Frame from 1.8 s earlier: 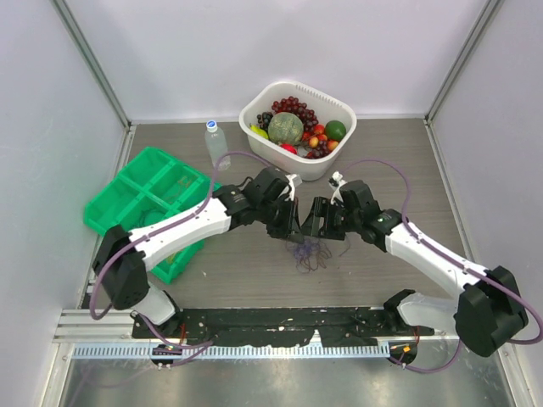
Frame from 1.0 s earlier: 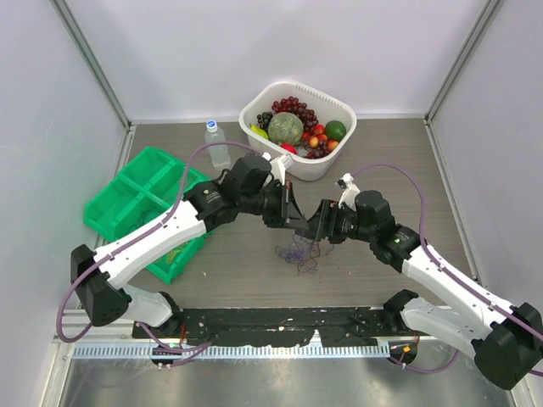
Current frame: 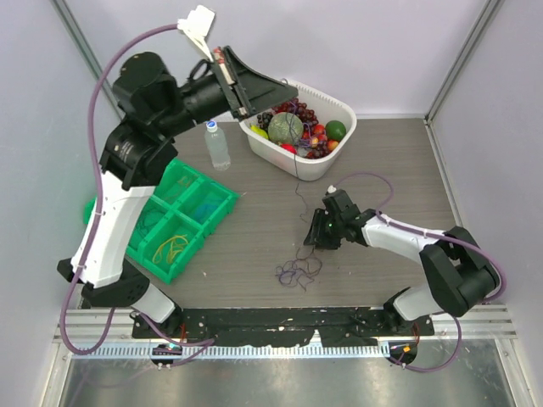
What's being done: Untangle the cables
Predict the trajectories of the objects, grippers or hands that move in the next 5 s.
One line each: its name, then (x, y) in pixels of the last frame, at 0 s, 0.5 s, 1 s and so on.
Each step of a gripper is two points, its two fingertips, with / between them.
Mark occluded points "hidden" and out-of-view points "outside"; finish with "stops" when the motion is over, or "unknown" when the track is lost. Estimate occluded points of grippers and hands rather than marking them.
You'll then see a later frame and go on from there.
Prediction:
dark blue-violet cable: (299, 148) (270, 106) (255, 77) (238, 78) (234, 78) (228, 75) (217, 85) (208, 116) (162, 125) (133, 154) (137, 190)
brown cable: (303, 266) (329, 236) (310, 227) (242, 231) (237, 217) (256, 219) (258, 215) (263, 219) stops
purple cable: (294, 273) (318, 253) (322, 244) stops
robot's left gripper: (296, 89)/(296, 89) (239, 23)/(239, 23) outside outside outside outside outside (182, 26)/(182, 26) (137, 57)/(137, 57) (104, 82)/(104, 82) (109, 157)/(109, 157)
robot's right gripper: (306, 243)/(316, 246) (332, 231)/(349, 236) (321, 223)/(339, 225) (292, 223)/(307, 216) (252, 213)/(266, 203) (248, 187)/(257, 185) (269, 217)/(274, 216) (296, 226)/(310, 224) (304, 233)/(319, 230) (306, 232)/(321, 229) (309, 230)/(324, 228)

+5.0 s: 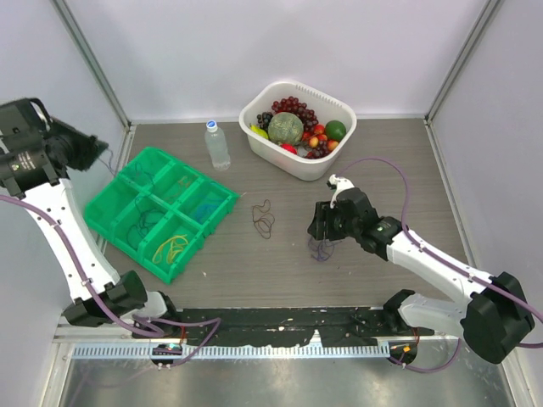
dark blue-violet cable: (138, 188) (125, 210) (120, 223) (133, 221) (144, 221) stops
robot's left gripper: (105, 144)/(105, 144) (80, 179)/(80, 179) (92, 195)/(92, 195) (113, 192)/(113, 192) (138, 212)/(138, 212) (140, 200)/(146, 189) (159, 215)/(168, 207) (163, 222)/(168, 218) (154, 207)/(154, 207) (143, 199)/(143, 199) (143, 214)/(143, 214)

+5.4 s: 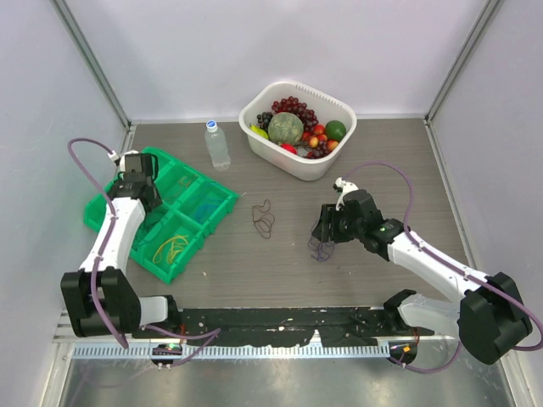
robot's left gripper: (135, 209)/(149, 203) (167, 207)/(180, 199) (176, 220)/(191, 211) (151, 223)/(164, 218) (156, 226)/(164, 223) (153, 220)/(153, 220) (135, 187)/(135, 187) (138, 207)/(138, 207) (145, 221)/(153, 213) (190, 191)/(203, 184) (261, 209)/(273, 210)
robot's right gripper: (314, 233)/(328, 232) (308, 226)/(322, 225) (278, 230)/(293, 228) (283, 236)/(298, 234) (288, 239)/(302, 236) (291, 237)/(306, 234) (293, 237)/(307, 234) (296, 238)/(310, 235) (295, 239)/(310, 236) (297, 237)/(312, 234) (307, 223)/(323, 222)

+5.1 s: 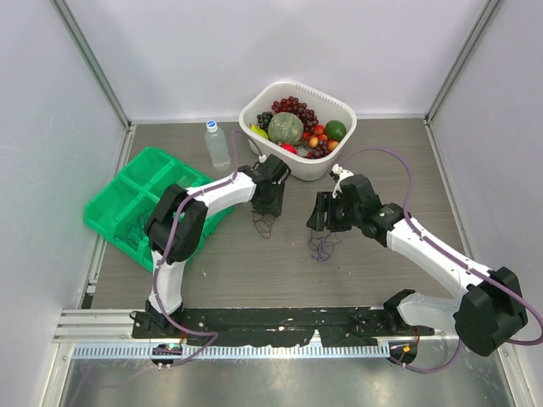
brown cable: (263, 219) (264, 238) (275, 240) (277, 245) (279, 244) (281, 239) (291, 237) (287, 230) (279, 232) (270, 237) (270, 227)
robot's left gripper: (265, 214)/(277, 215) (267, 234)/(278, 235) (281, 233)/(281, 233) (285, 232)/(285, 232) (287, 229)/(287, 229) (286, 227)/(286, 226) (265, 234)/(276, 219) (264, 244)/(275, 230) (268, 233)/(268, 233) (261, 232)/(261, 232) (261, 221)/(261, 221)
robot's right gripper: (308, 224)/(324, 224) (310, 227)/(326, 227) (304, 235)/(319, 235) (282, 253)/(294, 252) (273, 244)/(279, 243) (279, 243)/(279, 243) (293, 246)/(293, 246) (282, 238)/(282, 238) (280, 238)/(280, 238) (292, 241)/(297, 242) (282, 246)/(293, 242)

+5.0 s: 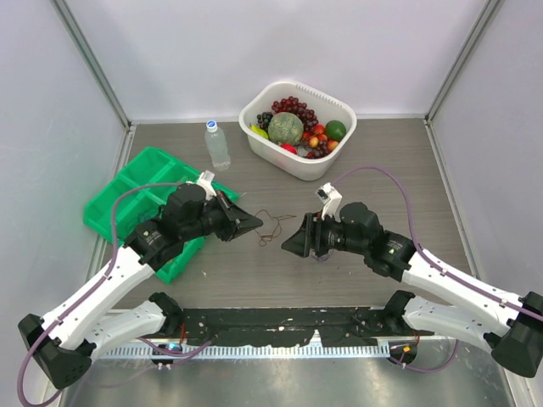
brown cable: (270, 227) (280, 223) (282, 224) (280, 219) (267, 210) (242, 194) (172, 144) (140, 121) (119, 139) (107, 138) (108, 116)
robot's left gripper: (261, 222)/(261, 222) (271, 221)/(271, 221) (275, 218)/(275, 218) (277, 213)/(277, 213) (233, 173)/(233, 173) (202, 168)/(202, 168) (167, 119)/(167, 119) (118, 77)/(118, 77) (88, 70)/(88, 70) (92, 105)/(92, 105) (76, 64)/(76, 64)
robot's right gripper: (283, 245)/(294, 242) (277, 243)/(286, 235) (282, 239)/(293, 231) (281, 228)/(289, 224) (310, 225)/(310, 225) (300, 233)/(307, 232) (287, 235)/(302, 229) (287, 239)/(302, 232) (290, 236)/(306, 229) (295, 230)/(311, 224) (296, 229)/(311, 224)

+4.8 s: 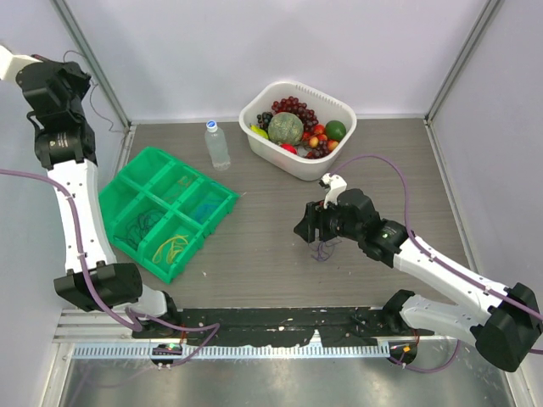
brown cable: (100, 106) (125, 140) (140, 154) (143, 162) (145, 170) (145, 173) (145, 174) hidden (145, 174) stops
purple cable: (322, 243) (322, 243) (322, 243) (322, 243) (322, 243) (322, 243) (322, 243) (322, 243) (322, 243) (315, 248) (306, 245)
robot's left gripper: (74, 64)/(74, 64) (99, 99)/(99, 99) (110, 124)/(110, 124) (131, 151)/(131, 151) (133, 170)/(143, 152) (140, 167)/(142, 164) (147, 175)/(149, 172) (136, 165)/(148, 148) (226, 211)/(238, 204) (263, 266)/(276, 263) (287, 262)/(296, 261)
robot's right gripper: (295, 229)/(311, 224) (298, 229)/(314, 224) (300, 228)/(315, 223) (301, 228)/(317, 224) (303, 230)/(319, 226) (308, 232)/(324, 231) (310, 230)/(328, 229) (322, 225)/(340, 227) (334, 235)/(351, 238) (322, 251)/(322, 251) (310, 229)/(310, 229)

